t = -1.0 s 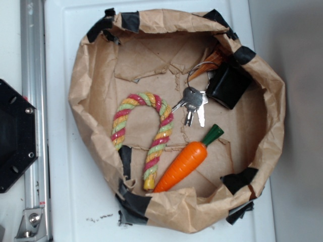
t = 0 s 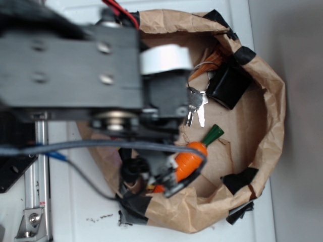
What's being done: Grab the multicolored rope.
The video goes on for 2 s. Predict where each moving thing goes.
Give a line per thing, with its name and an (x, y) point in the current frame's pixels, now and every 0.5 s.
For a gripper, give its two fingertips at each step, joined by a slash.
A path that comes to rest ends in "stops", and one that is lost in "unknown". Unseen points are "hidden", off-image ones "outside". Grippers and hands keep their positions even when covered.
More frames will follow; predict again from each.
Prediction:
multicolored twisted rope: (144, 135) (144, 135) (145, 136) (151, 127) (166, 109)
orange toy carrot: (187, 160) (187, 160) (204, 164) (205, 162) (203, 161)
black robot gripper: (129, 103)/(164, 124) (146, 110)/(177, 128) (155, 123)/(183, 136) (162, 120)/(179, 130) (176, 103)/(188, 111)

